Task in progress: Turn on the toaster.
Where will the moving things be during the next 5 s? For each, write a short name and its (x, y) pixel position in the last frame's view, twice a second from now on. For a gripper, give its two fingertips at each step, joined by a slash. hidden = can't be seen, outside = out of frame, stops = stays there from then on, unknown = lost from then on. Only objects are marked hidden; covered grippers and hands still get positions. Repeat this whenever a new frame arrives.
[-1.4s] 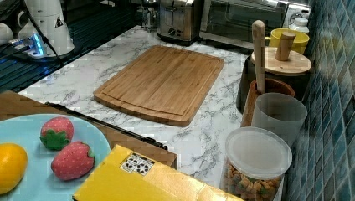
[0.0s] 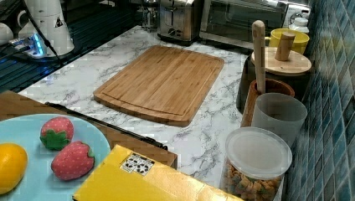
black robot gripper: outside outside outside outside outside outside (166, 15)/(168, 15) (164, 26)/(166, 26) (157, 37)/(160, 37) (150, 47)/(154, 46) (150, 47)/(154, 46)

